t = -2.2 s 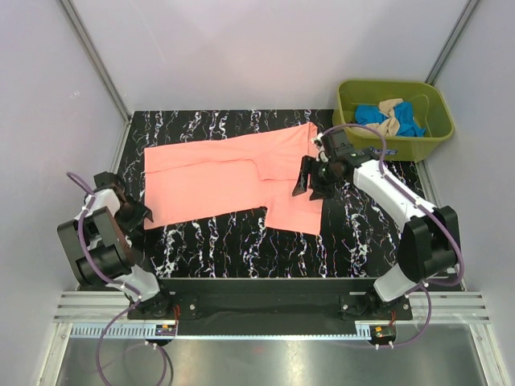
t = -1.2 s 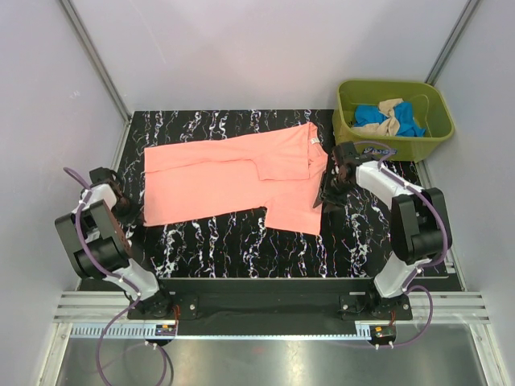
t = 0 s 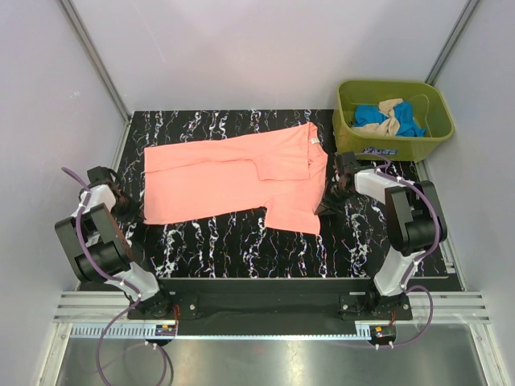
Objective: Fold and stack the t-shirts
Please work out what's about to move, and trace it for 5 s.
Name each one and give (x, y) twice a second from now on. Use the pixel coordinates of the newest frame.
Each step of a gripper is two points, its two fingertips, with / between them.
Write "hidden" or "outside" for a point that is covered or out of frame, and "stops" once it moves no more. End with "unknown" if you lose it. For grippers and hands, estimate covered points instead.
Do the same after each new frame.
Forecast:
salmon pink t-shirt: (239, 179) (243, 189) (244, 190) (243, 180) (243, 176) stops
robot's left gripper: (144, 219)/(144, 219) (141, 224)/(141, 224) (140, 225)/(140, 225) (140, 197)/(140, 197) (143, 189)/(143, 189) (148, 184)/(148, 184) (147, 182)/(147, 182) (146, 181)/(146, 181) (148, 182)/(148, 182) (141, 171)/(151, 162) (182, 190)/(184, 188)
robot's right gripper: (317, 213)/(317, 213) (325, 220)/(325, 220) (328, 213)/(328, 213) (322, 170)/(322, 170) (318, 152)/(318, 152) (319, 154)/(319, 154) (320, 156)/(320, 156) (320, 155)/(320, 155) (321, 155)/(321, 155) (310, 146)/(322, 149) (259, 174)/(261, 175)

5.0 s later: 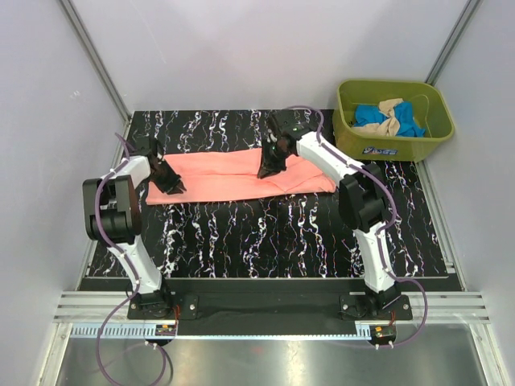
robot's left gripper: (182, 191)/(184, 189) (184, 194)/(185, 192) (184, 194)/(185, 193) (184, 194)/(184, 194) (194, 190)/(198, 188) (198, 190)/(202, 188) (199, 192)/(203, 189) (199, 193)/(203, 190) (200, 192)/(203, 190) (200, 195)/(204, 192) (204, 177)/(210, 172)
robot's right gripper: (259, 177)/(260, 177) (262, 185)/(262, 185) (264, 174)/(264, 174) (261, 157)/(261, 157) (285, 154)/(299, 156) (281, 164)/(292, 165) (281, 163)/(286, 163) (284, 166)/(284, 166) (278, 149)/(278, 149) (263, 141)/(273, 144) (289, 131)/(300, 132)

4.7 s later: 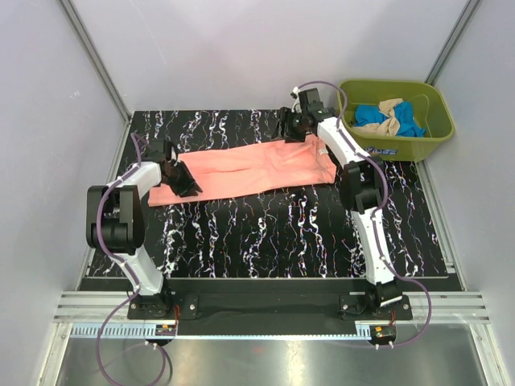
robot's left gripper: (198, 193)/(201, 190) (229, 155)/(235, 151) (265, 145)/(271, 142) (261, 146)/(267, 142) (266, 149)/(268, 147) (268, 147)/(269, 147) (264, 148)/(264, 148) (261, 142)/(261, 142) (259, 145)/(261, 144) (222, 142)/(232, 137) (167, 201)/(181, 195)
robot's right gripper: (273, 139)/(285, 141) (303, 131)/(314, 133) (305, 141)/(316, 142) (305, 141)/(316, 142) (302, 148)/(310, 149) (303, 140)/(305, 140) (303, 139)/(303, 139) (302, 137)/(302, 137) (298, 131)/(302, 132) (299, 127)/(310, 131) (277, 151)/(291, 160)

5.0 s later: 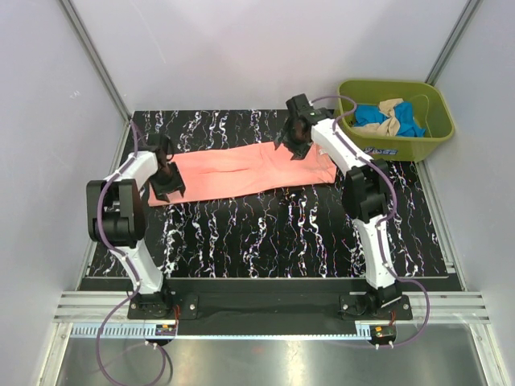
salmon pink t-shirt: (245, 170) (245, 170) (246, 171) (256, 192) (258, 203) (247, 201) (245, 195) (250, 195) (264, 196) (270, 193) (270, 191)
robot's left gripper: (169, 200)/(181, 195) (162, 192)/(169, 189) (168, 207)/(174, 201) (209, 246)/(216, 239) (212, 273)/(227, 265) (206, 212)/(227, 207) (207, 220)/(228, 219) (209, 241)/(230, 238) (246, 258)/(265, 253) (264, 233)/(282, 227) (234, 188)/(245, 183)
robot's right gripper: (278, 149)/(292, 158) (272, 159)/(285, 169) (275, 165)/(290, 175) (278, 154)/(295, 163) (289, 162)/(306, 168) (270, 146)/(286, 149) (262, 127)/(280, 131) (246, 149)/(269, 152) (256, 163)/(278, 162) (254, 153)/(275, 149) (276, 152)/(295, 152)

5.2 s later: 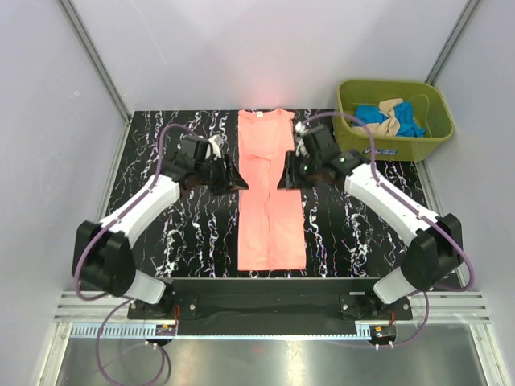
robot's left gripper: (238, 191)/(247, 186) (243, 199)/(250, 195) (244, 202)/(250, 198) (244, 205)/(250, 201) (243, 203)/(249, 200) (243, 204)/(249, 200) (242, 211)/(248, 207) (235, 218)/(247, 212) (233, 255)/(246, 251) (242, 266)/(253, 262) (246, 270)/(249, 269)
robot's right gripper: (279, 187)/(286, 188) (263, 214)/(267, 214) (266, 206)/(268, 206) (266, 205)/(268, 206) (263, 205)/(266, 205) (266, 206)/(266, 206) (268, 208)/(268, 208) (269, 209)/(274, 210) (288, 221)/(302, 223) (301, 255)/(313, 260) (304, 263)/(305, 263)

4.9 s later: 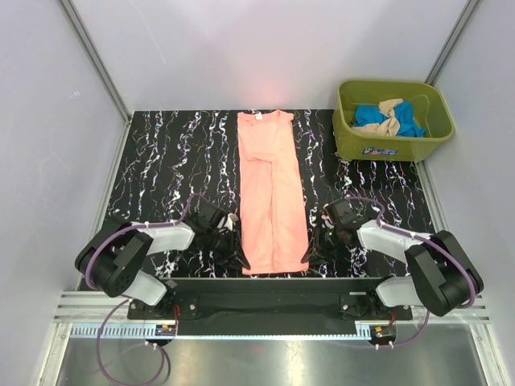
salmon pink t-shirt: (272, 193) (269, 207) (267, 181) (266, 173) (266, 171) (266, 170) (266, 166) stops
robot's left gripper: (246, 270)/(250, 267) (249, 287)/(249, 287) (251, 217)/(251, 217) (246, 185)/(246, 185) (245, 185)/(245, 185) (245, 187)/(245, 187) (246, 177)/(246, 177) (239, 173)/(246, 166) (234, 170)/(241, 166) (251, 193)/(255, 190) (250, 197)/(254, 195)
robot's right gripper: (302, 261)/(305, 263) (306, 272)/(306, 272) (300, 212)/(300, 212) (297, 176)/(297, 176) (292, 174)/(292, 174) (291, 173)/(291, 173) (294, 168)/(294, 168) (291, 159)/(296, 162) (294, 168)/(302, 171) (274, 186)/(284, 187) (272, 170)/(283, 171)

